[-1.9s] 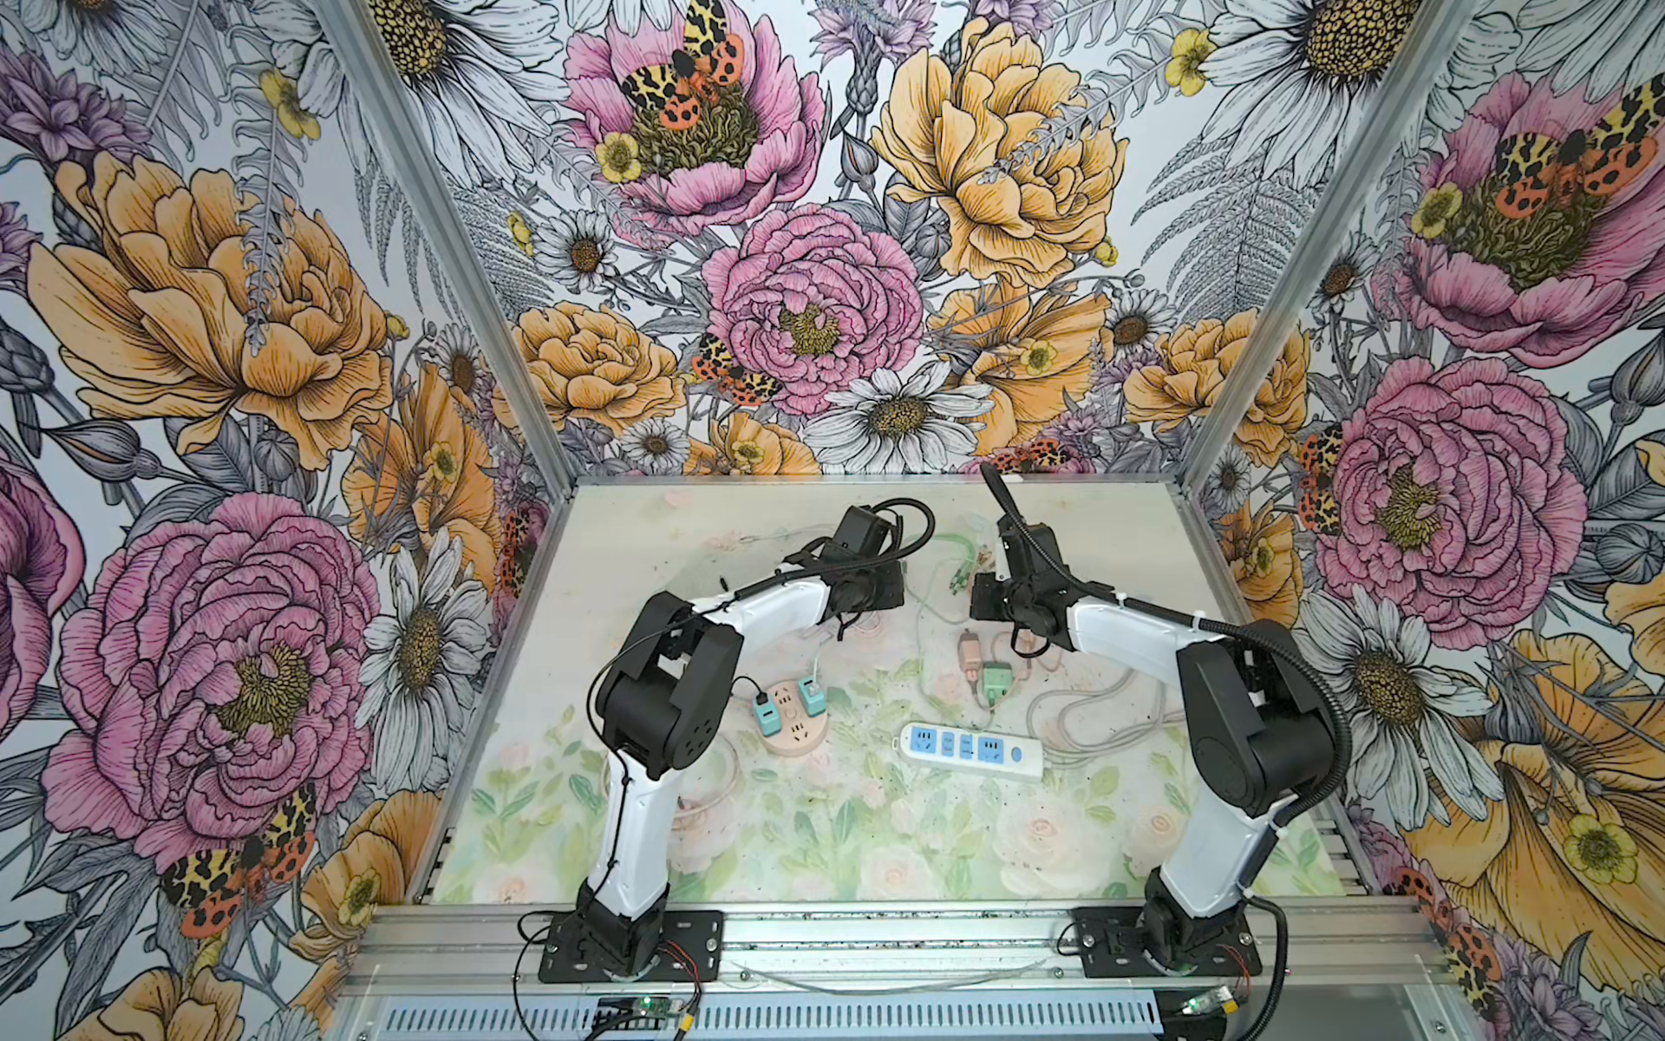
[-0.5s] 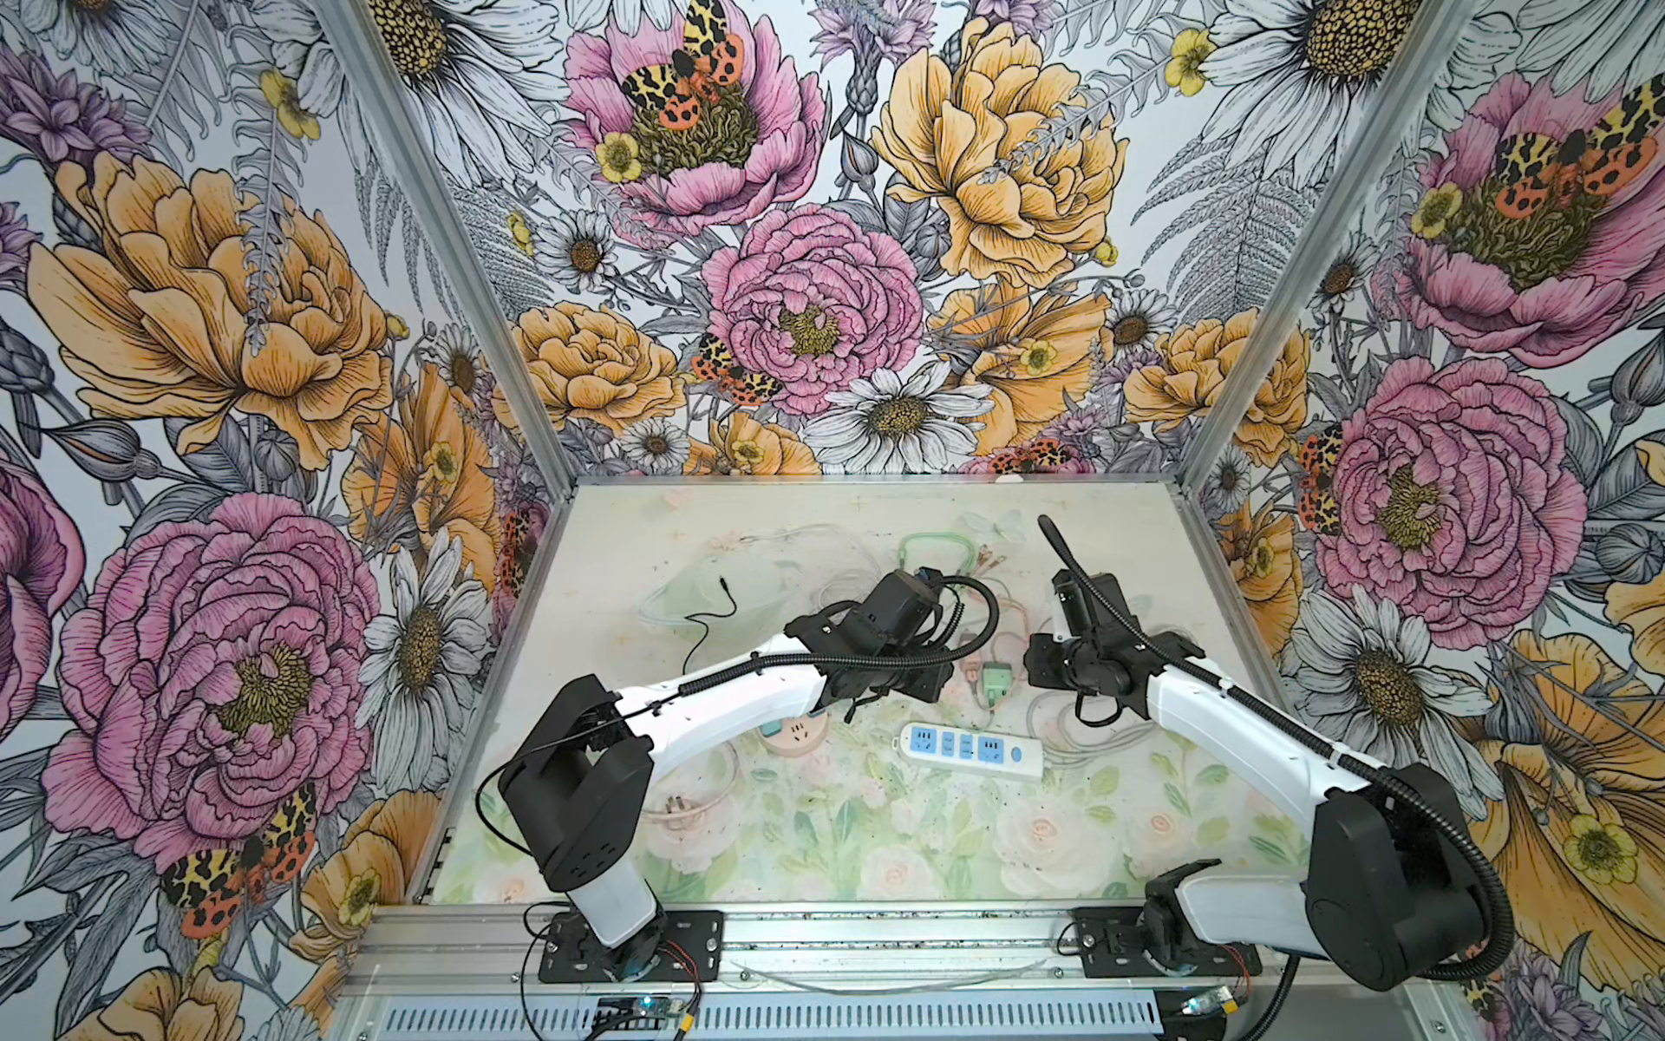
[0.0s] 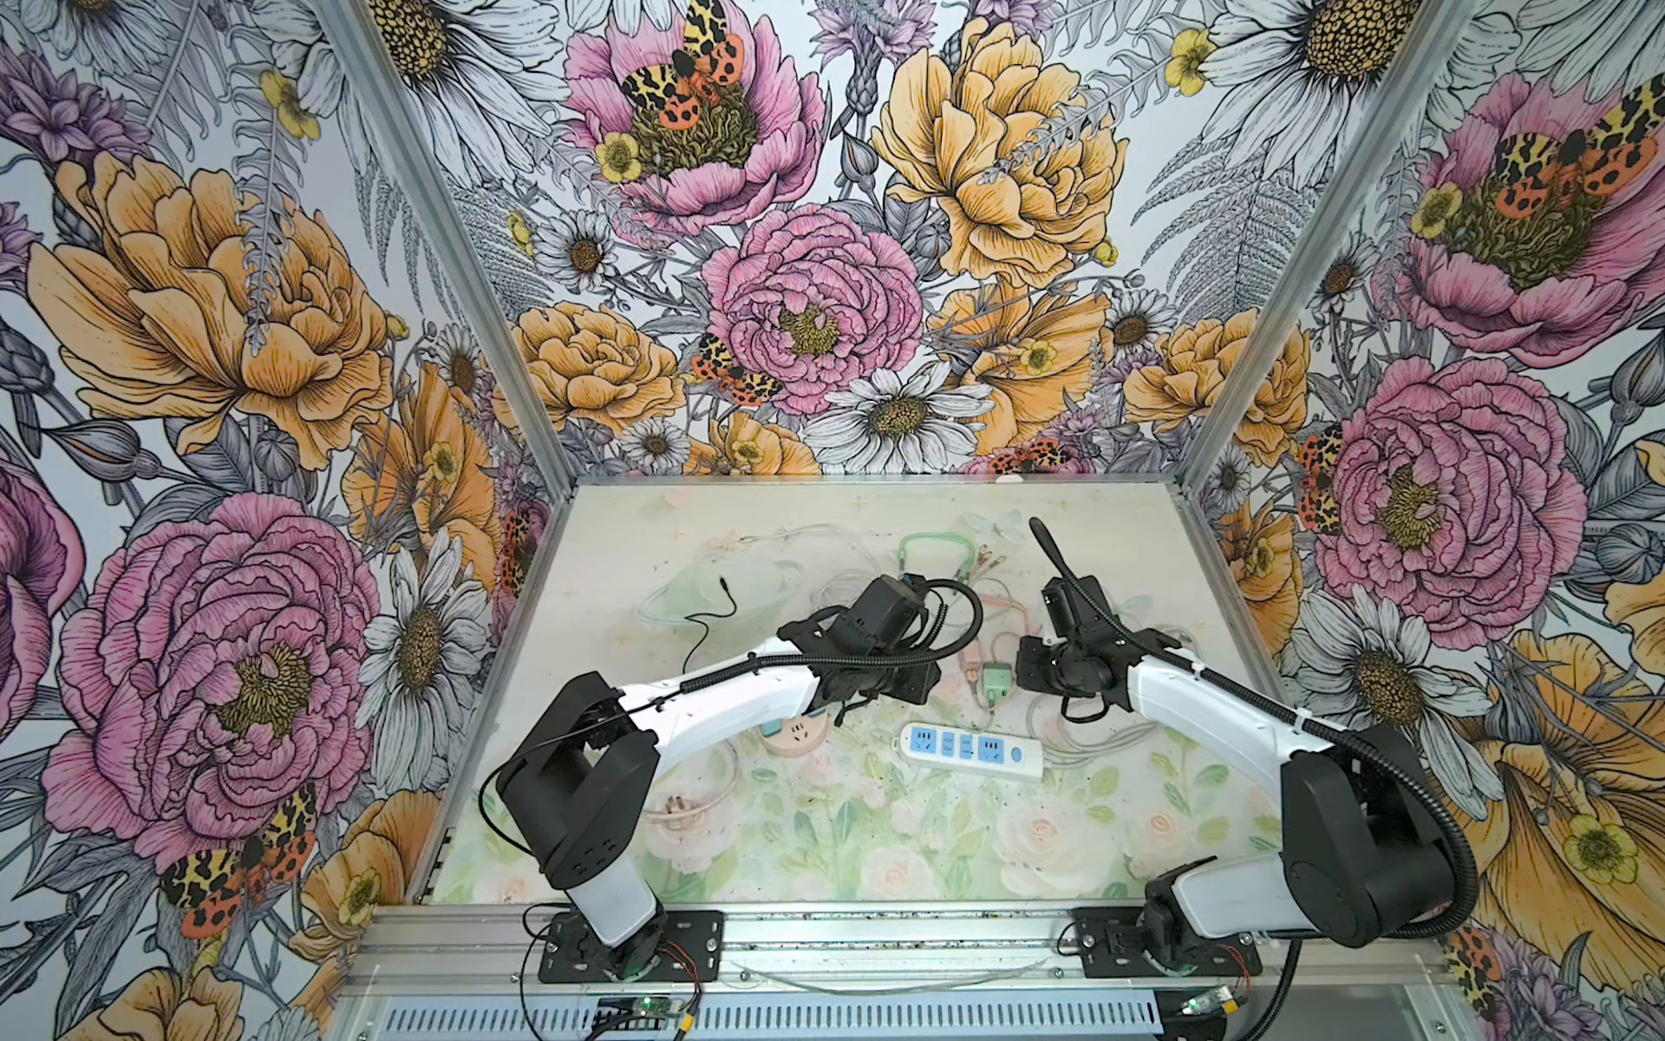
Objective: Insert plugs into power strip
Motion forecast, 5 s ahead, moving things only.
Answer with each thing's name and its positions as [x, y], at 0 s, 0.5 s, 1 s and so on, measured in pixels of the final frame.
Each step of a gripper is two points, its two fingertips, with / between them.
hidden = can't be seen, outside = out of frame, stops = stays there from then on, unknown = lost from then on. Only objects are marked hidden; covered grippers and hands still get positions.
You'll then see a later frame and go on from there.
pink plug: [973, 661] [980, 658] [1002, 646] [1021, 637] [1041, 634] [1067, 633] [1074, 638] [1074, 638] [1066, 638] stops
left gripper: [918, 700]/[931, 687] [923, 708]/[939, 695] [931, 715]/[946, 702] [942, 701]/[957, 688] [951, 689]/[967, 676] [960, 689]/[975, 676] [990, 719]/[1008, 706] [1002, 726]/[1021, 713] [1012, 726]/[1032, 713] [994, 727]/[1015, 716] [957, 705]/[978, 695]
right gripper: [1017, 679]/[1020, 661] [1018, 663]/[1022, 645] [1029, 628]/[1034, 612] [1056, 610]/[1061, 594] [1089, 612]/[1094, 596] [1117, 619]/[1122, 603] [1095, 648]/[1100, 632] stops

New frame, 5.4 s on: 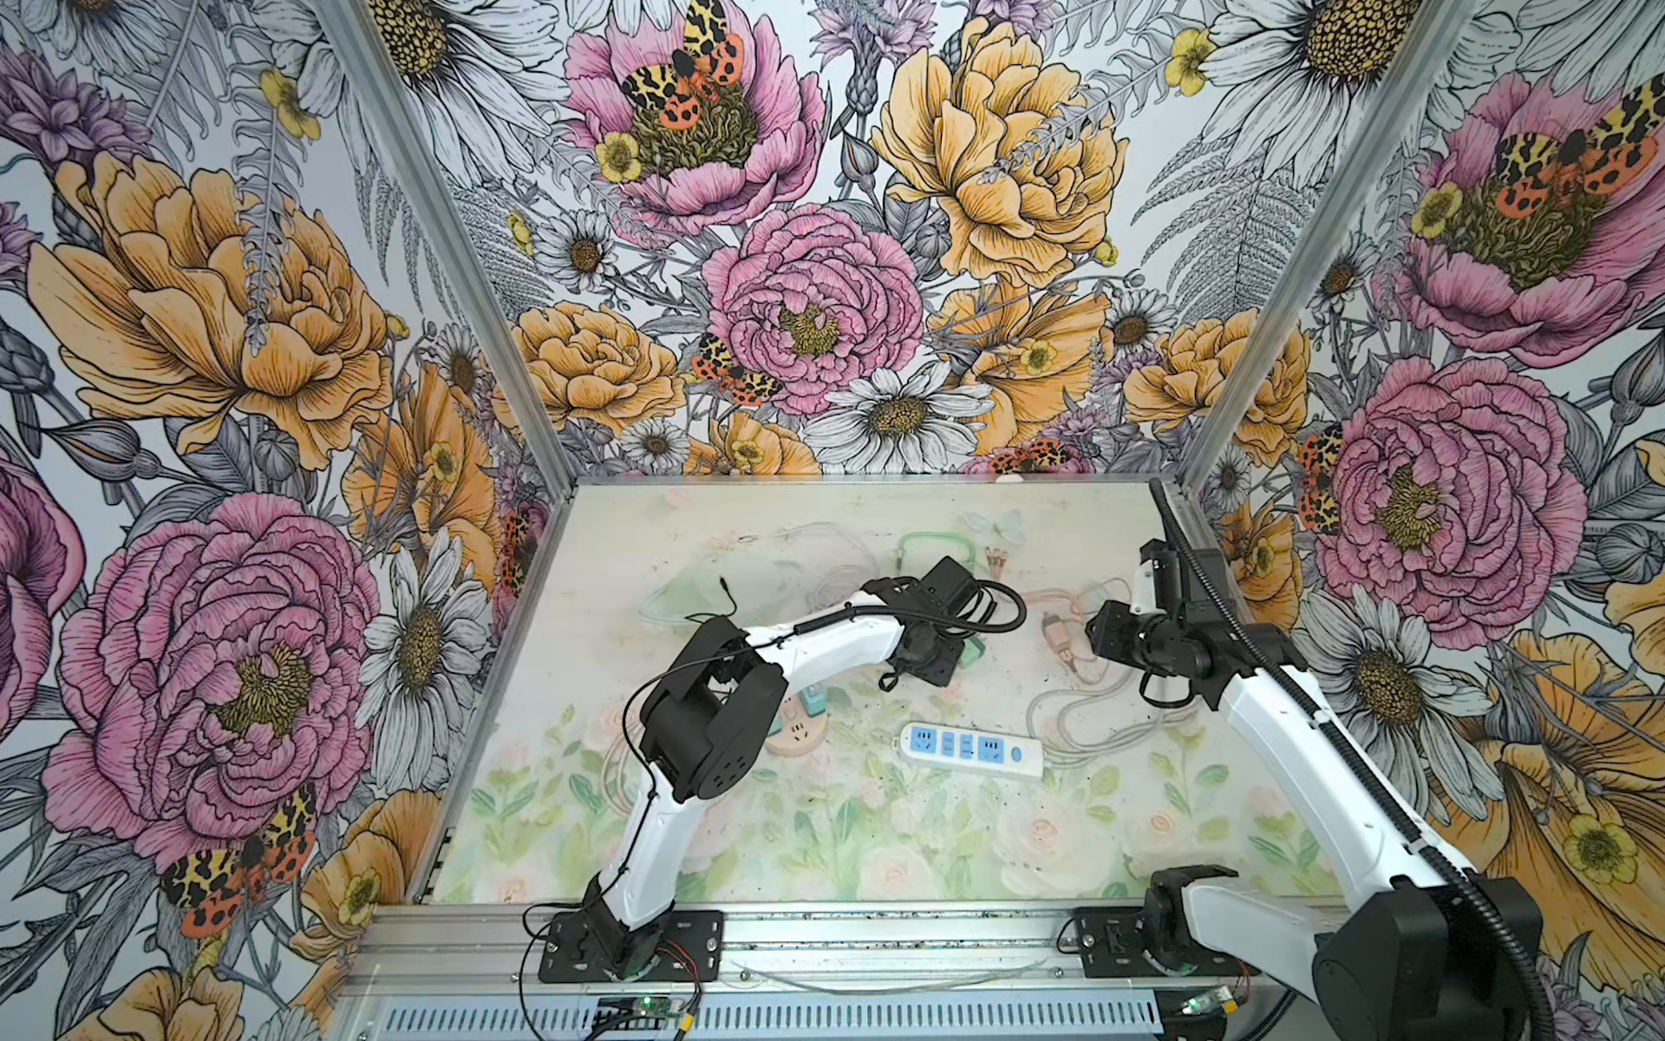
green plug: [965, 651] hidden [960, 651] [960, 651] [960, 651] [961, 652] [974, 669] [990, 694] [986, 703] hidden hidden
left gripper: [929, 682]/[950, 671] [954, 669]/[975, 659] [955, 645]/[975, 637] [965, 652]/[985, 644] [963, 649]/[984, 641] [961, 648]/[982, 640] [975, 666]/[996, 658] [991, 691]/[1012, 683] [979, 701]/[1000, 692] [981, 726]/[1002, 713] [981, 723]/[1002, 710]

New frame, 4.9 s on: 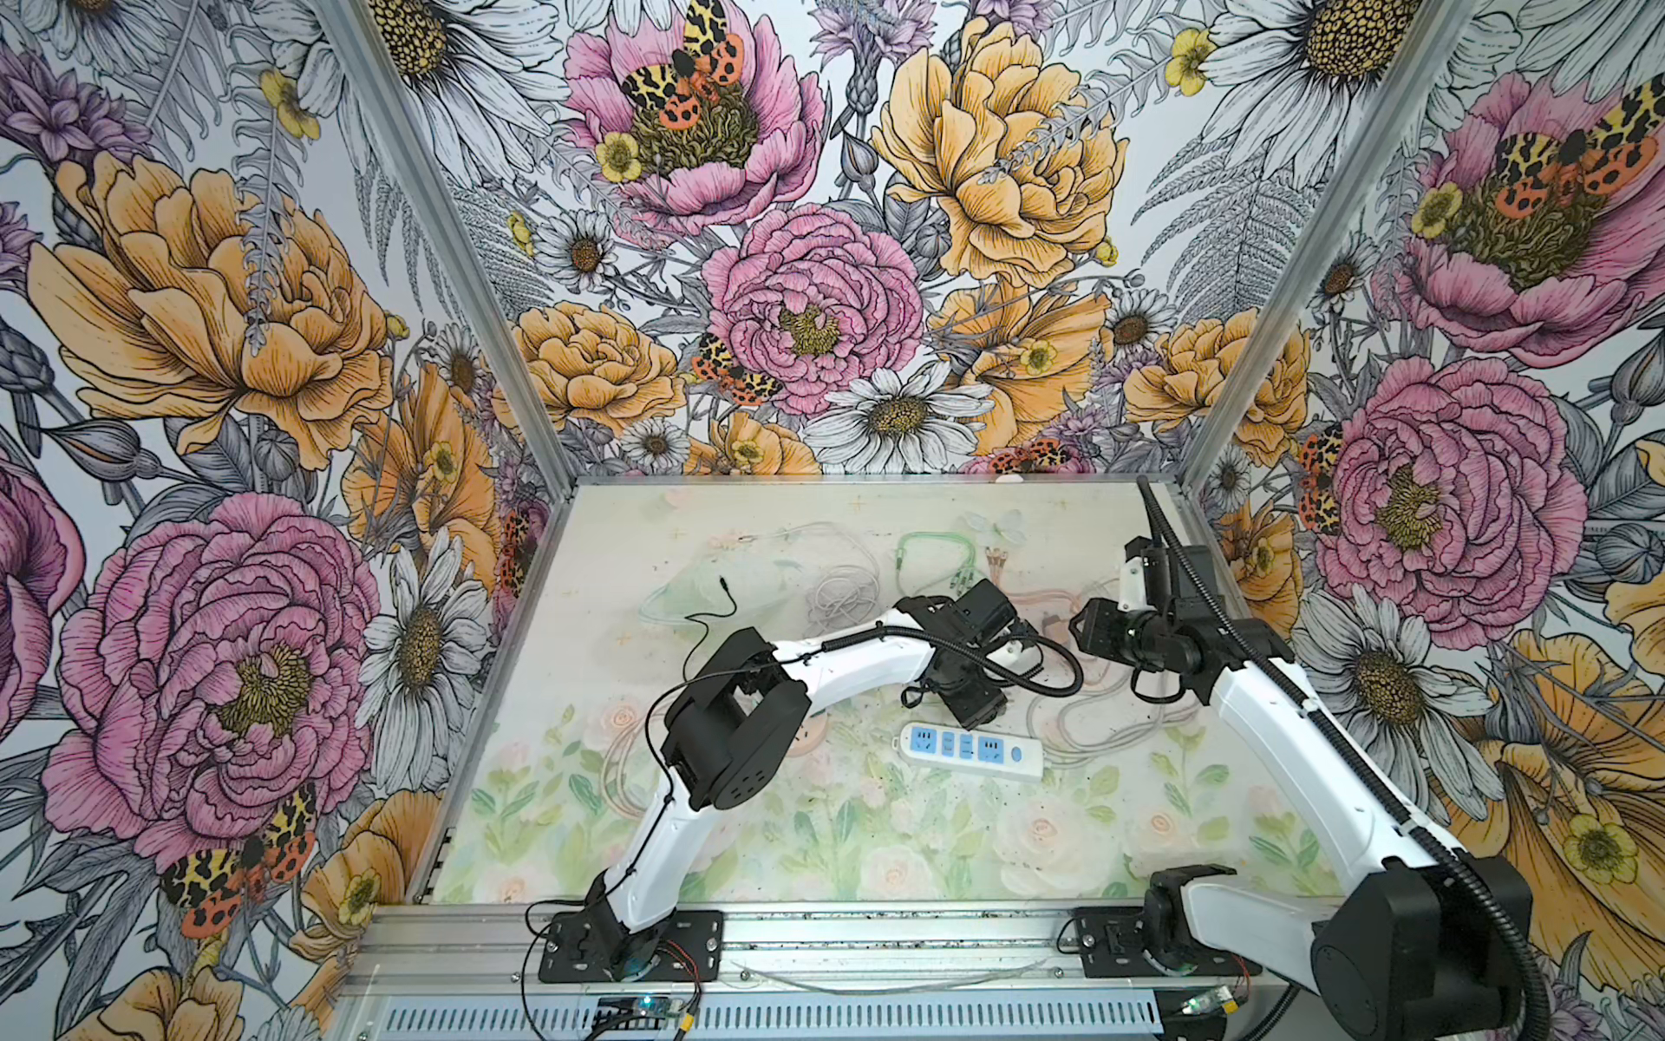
left gripper: [981, 723]/[1002, 710] [981, 723]/[1002, 710] [932, 709]/[953, 696] [929, 676]/[947, 663] [942, 686]/[960, 673] [948, 691]/[967, 678] stops
right gripper: [1069, 632]/[1072, 619] [1067, 632]/[1069, 619] [1054, 635]/[1057, 622] [1022, 642]/[1025, 624] [1000, 646]/[1002, 628] [995, 654]/[997, 636] stops

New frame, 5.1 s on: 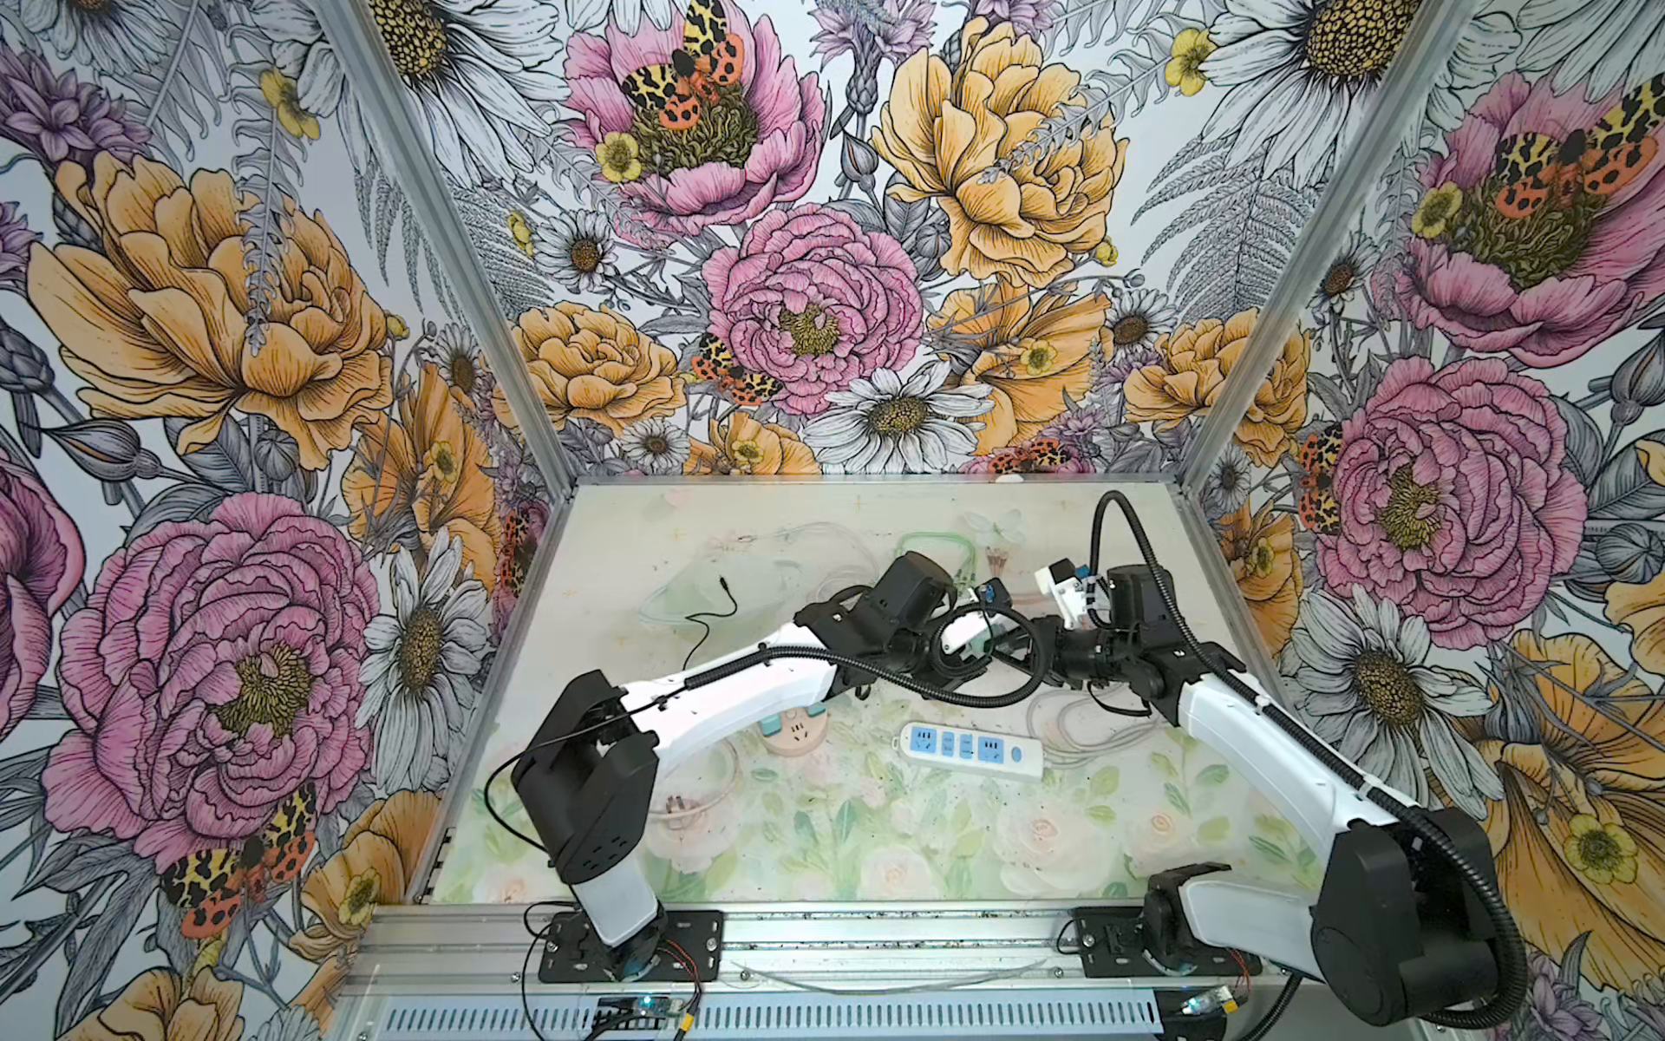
left gripper: [955, 690]/[978, 674] [935, 649]/[941, 636] [965, 635]/[952, 622] [971, 629]/[959, 615] [976, 622]/[965, 609] [981, 619]/[968, 606] [979, 611]/[972, 599] stops
right gripper: [983, 653]/[986, 640] [988, 623]/[993, 613] [986, 599]/[991, 588] [984, 603]/[989, 593] [982, 607]/[987, 597] [981, 609]/[986, 599] [981, 608]/[986, 599] [979, 611]/[985, 601] [977, 614]/[982, 604] [976, 617]/[981, 606] [989, 614]/[994, 603]

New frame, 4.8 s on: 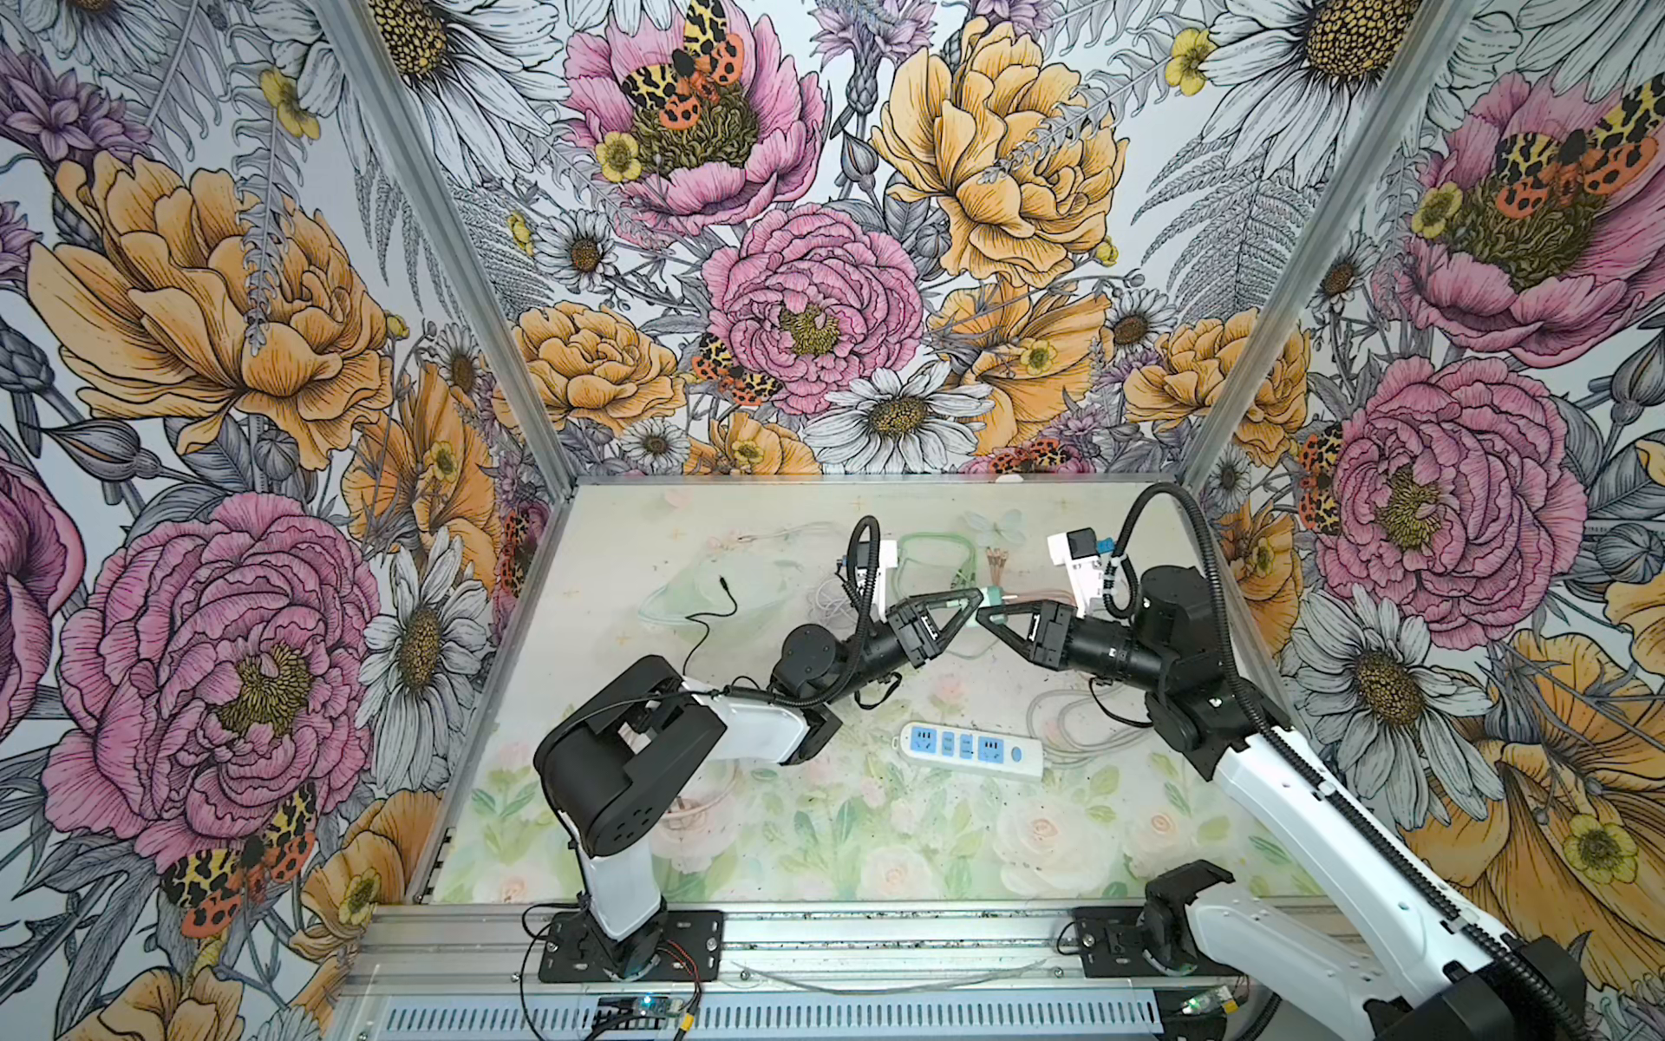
green plug: [983, 599] [990, 626] [993, 643] [946, 668] [924, 702] hidden hidden hidden hidden hidden hidden
left gripper: [983, 601]/[978, 591] [986, 624]/[983, 614] [990, 638]/[988, 630] [951, 663]/[955, 653] [924, 694]/[938, 690] [918, 712]/[936, 710] [921, 721]/[940, 720] [923, 731]/[944, 731] [925, 731]/[946, 731] [926, 733]/[947, 733] [924, 745]/[945, 745]
right gripper: [976, 617]/[981, 606] [1017, 608]/[1020, 597] [1027, 609]/[1030, 600] [1043, 611]/[1046, 603] [1053, 615]/[1056, 608] [1067, 617]/[1070, 610] [1083, 618]/[1086, 611] [1099, 619]/[1102, 612] stops

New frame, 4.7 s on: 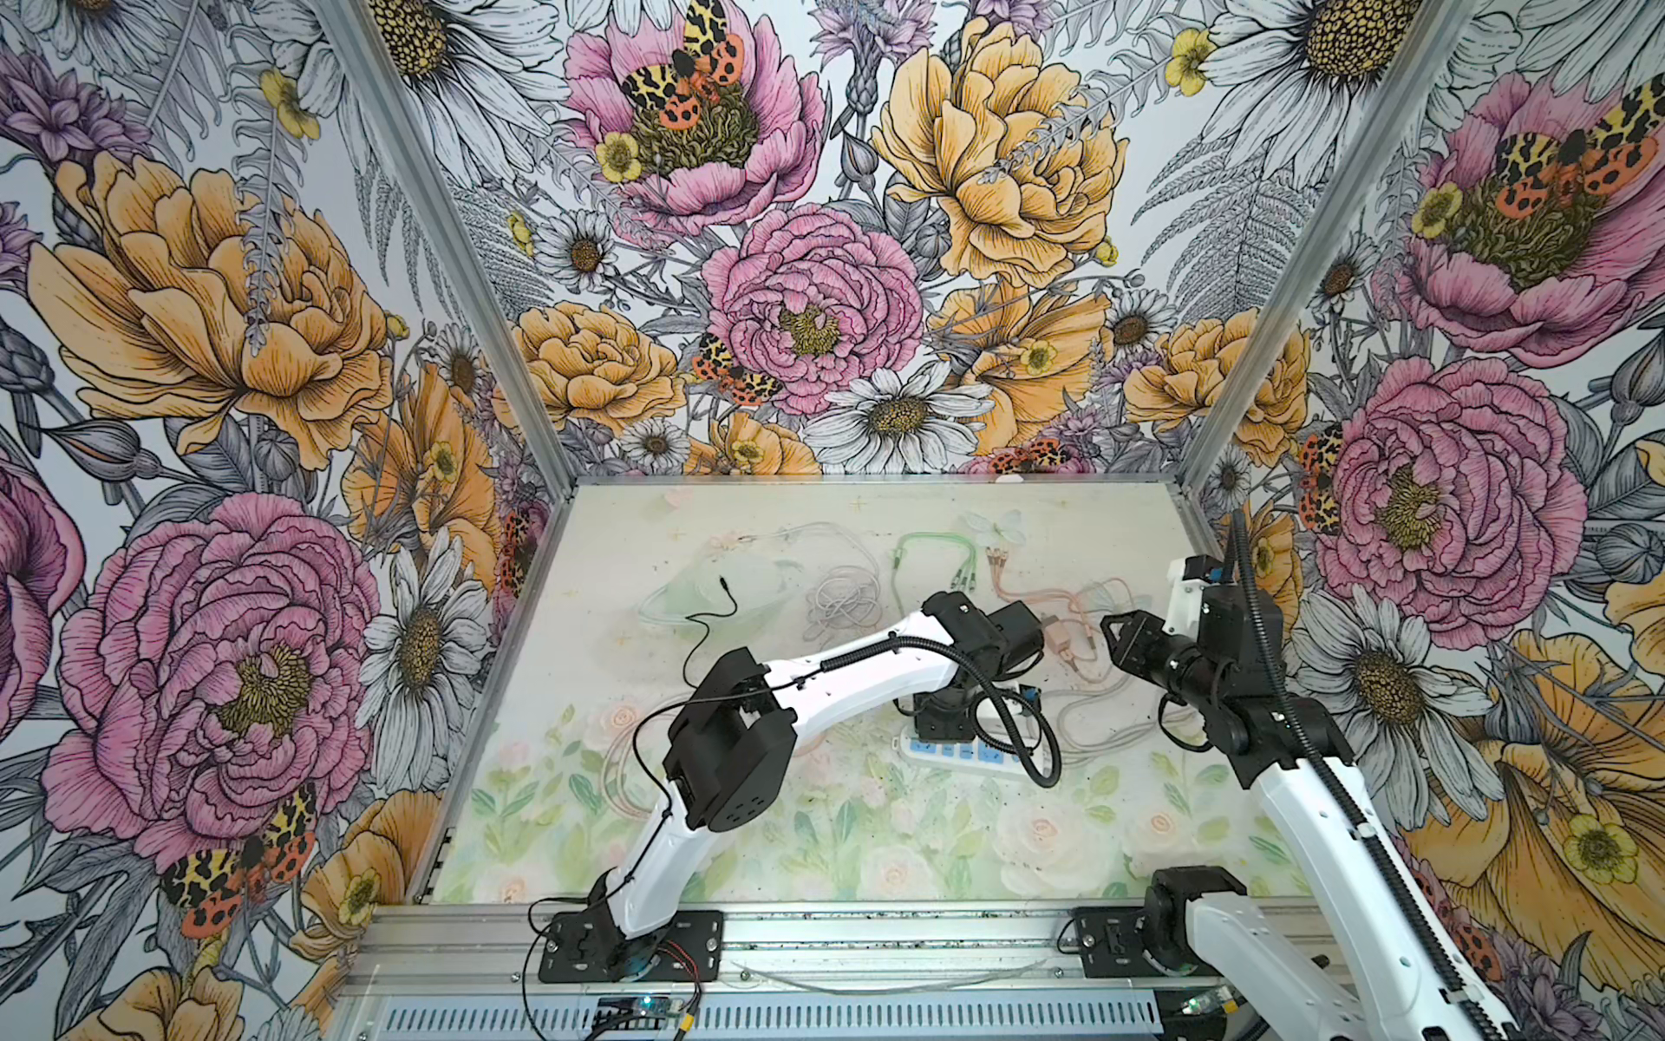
left gripper: [926, 737]/[947, 737] [924, 748]/[944, 748] [921, 750]/[942, 750] [916, 753]/[939, 753] [915, 737]/[943, 734] [926, 677]/[955, 671] [960, 607]/[982, 605] [955, 602]/[976, 599] [929, 576]/[950, 574] stops
right gripper: [1100, 622]/[1103, 614] [1098, 627]/[1100, 619] [1098, 627]/[1100, 619] [1097, 627]/[1099, 619] [1095, 624]/[1098, 616] [1100, 621]/[1102, 612] [1102, 626]/[1105, 614] [1081, 631]/[1084, 613] [1061, 641]/[1064, 619] [1052, 644]/[1055, 620] [1048, 644]/[1050, 619]

